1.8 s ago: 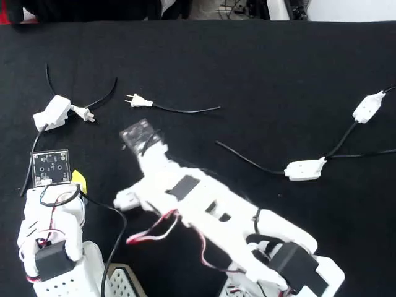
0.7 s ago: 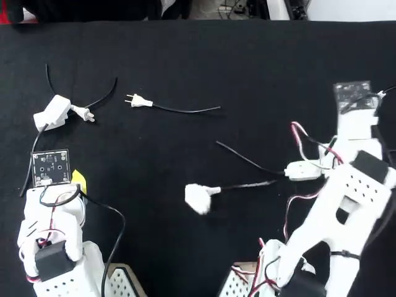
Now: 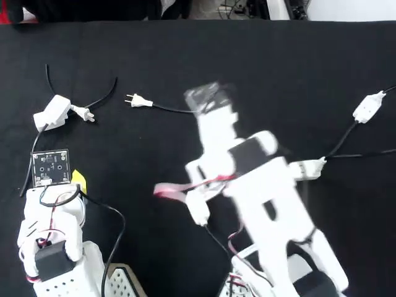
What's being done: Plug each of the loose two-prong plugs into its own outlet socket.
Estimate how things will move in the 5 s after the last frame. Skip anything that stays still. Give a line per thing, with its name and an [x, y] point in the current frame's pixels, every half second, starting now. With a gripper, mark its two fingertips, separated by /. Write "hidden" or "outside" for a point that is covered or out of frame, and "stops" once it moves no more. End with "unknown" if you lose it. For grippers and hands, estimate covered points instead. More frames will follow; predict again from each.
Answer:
white outlet socket with cord: [197, 207] [198, 212] [206, 217] [214, 222] [218, 225] hidden [262, 226] stops
white two-prong plug with cord: [212, 192] hidden hidden hidden [235, 213] hidden [282, 231] [282, 231] hidden hidden hidden
left gripper: [54, 173]/[75, 170] [56, 174]/[77, 172] [56, 174]/[77, 172] [56, 174]/[77, 172] [58, 173]/[79, 171] [62, 171]/[84, 169] [65, 171]/[87, 169] [63, 169]/[87, 166] [50, 152]/[78, 148] [38, 116]/[62, 117] [48, 100]/[70, 98]
right gripper: [209, 189]/[224, 180] [205, 209]/[220, 198] [216, 208]/[230, 198] [227, 208]/[241, 198] [228, 214]/[241, 203] [227, 223]/[239, 210] [280, 199]/[294, 190] [320, 172]/[335, 168] [261, 155]/[278, 151] [221, 158]/[239, 153] [220, 164]/[238, 159]

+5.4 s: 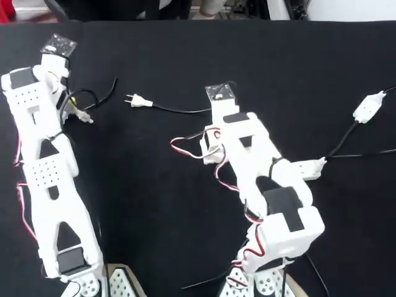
white outlet socket with cord: [57, 110] [61, 112] [79, 125] hidden hidden hidden [137, 205] stops
white two-prong plug with cord: [82, 115] [80, 119] [77, 123] stops
left gripper: [51, 106]/[74, 108] [57, 108]/[74, 113] [77, 119]/[95, 126] [114, 180]/[127, 191] [132, 199]/[142, 213] [133, 195]/[161, 230] [96, 180]/[131, 196] [80, 175]/[118, 186] [84, 177]/[121, 192] stops
right gripper: [217, 163]/[235, 157] [217, 163]/[235, 157] [217, 163]/[235, 157] [217, 163]/[235, 157] [220, 161]/[238, 156] [220, 161]/[238, 156] [205, 144]/[222, 137] [185, 127]/[200, 115] [166, 119]/[178, 104] [151, 113]/[160, 100] [145, 110]/[151, 101]

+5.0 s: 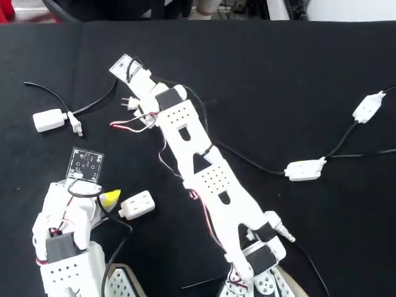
white two-prong plug with cord: [136, 104] [148, 116] [169, 141] [190, 167] [207, 187] [204, 184] [202, 181] [201, 179] [212, 188] [218, 195] [222, 187]
left gripper: [85, 176]/[121, 190] [85, 176]/[121, 191] [86, 177]/[121, 193] [87, 177]/[122, 195] [87, 178]/[122, 196] [89, 178]/[123, 198] stops
right gripper: [145, 110]/[151, 101] [156, 124]/[162, 114] [180, 146]/[188, 135] [204, 168]/[215, 155] [222, 184]/[234, 172] [213, 180]/[225, 175] [204, 177]/[215, 178] [200, 173]/[210, 176] [207, 185]/[218, 184] [213, 194]/[223, 189] [217, 186]/[227, 181]

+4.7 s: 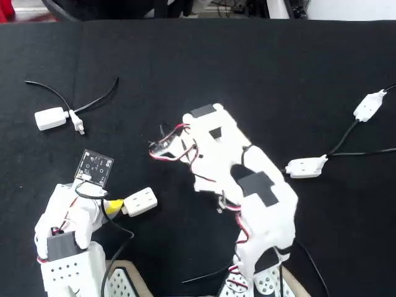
white two-prong plug with cord: [221, 202] [222, 178] [213, 174] [213, 172] [212, 170] [205, 171] [191, 157] [174, 136] [168, 145] [155, 163] [149, 172]
left gripper: [90, 178]/[124, 200] [90, 178]/[124, 200] [90, 178]/[124, 200] [90, 178]/[124, 200] [90, 178]/[124, 200] [90, 178]/[124, 200] [89, 177]/[124, 196] [88, 172]/[127, 187] [114, 168]/[144, 180] [122, 162]/[134, 166] [128, 170]/[135, 174]
right gripper: [216, 200]/[226, 195] [218, 176]/[228, 171] [209, 175]/[219, 170] [208, 174]/[218, 168] [207, 172]/[217, 167] [200, 173]/[210, 167] [186, 160]/[196, 153] [168, 140]/[179, 133] [159, 145]/[174, 139] [144, 162]/[158, 154] [138, 170]/[150, 162]

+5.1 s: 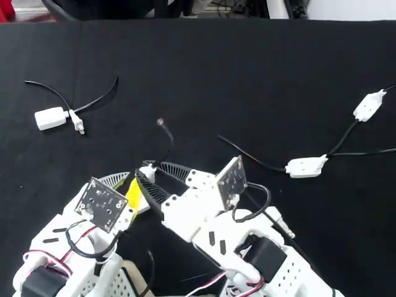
white outlet socket with cord: [140, 202] [140, 202] [140, 202] [140, 202] [139, 203] [138, 204] [137, 205] [138, 205] [140, 205] [152, 201] [216, 182]
white two-prong plug with cord: [148, 173] [150, 173] [152, 173] hidden hidden hidden hidden hidden hidden hidden [193, 174]
left gripper: [130, 173]/[136, 177] [126, 172]/[133, 175] [123, 171]/[130, 174] [104, 171]/[113, 174] [75, 171]/[85, 174] [69, 171]/[79, 174] stops
right gripper: [137, 171]/[149, 163] [139, 171]/[150, 163] [140, 170]/[152, 163] [142, 177]/[153, 170] [145, 190]/[155, 183] [144, 196]/[153, 188] [142, 199]/[151, 192] [146, 196]/[156, 188] [147, 196]/[156, 189] [152, 195]/[162, 188] [214, 177]/[224, 170]

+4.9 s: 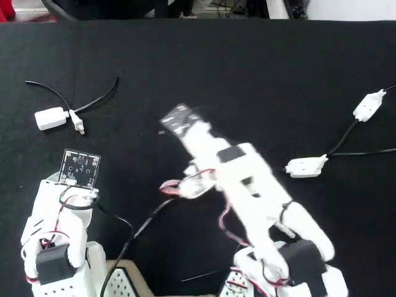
white outlet socket with cord: [195, 186] [301, 163] [305, 163] hidden [311, 165] stops
white two-prong plug with cord: [193, 174] hidden hidden hidden [332, 153] stops
white outlet socket with cord: [51, 118] [51, 118] [51, 118] [51, 118] [51, 118] [51, 118] [51, 118] [51, 116] [50, 116] [47, 116] [38, 117]
white two-prong plug with cord: [77, 122] [77, 122] [77, 122] [77, 122] [77, 122] [77, 122] [77, 122] [77, 122] [73, 127] [68, 134] [61, 138]
white outlet socket with cord: [306, 167] hidden hidden hidden [337, 165] stops
left gripper: [71, 170]/[81, 173] [70, 170]/[80, 173] [64, 169]/[83, 173] [47, 167]/[71, 161] [36, 155]/[70, 142] [19, 144]/[54, 136] [17, 125]/[41, 107] [36, 127]/[51, 102] [41, 127]/[55, 105] [41, 125]/[54, 108] [34, 124]/[47, 109]
right gripper: [191, 180]/[200, 173] [307, 163]/[318, 157] [306, 163]/[323, 157] [282, 114]/[329, 80] [228, 131]/[257, 116] [199, 149]/[226, 132] [194, 159]/[218, 141] stops

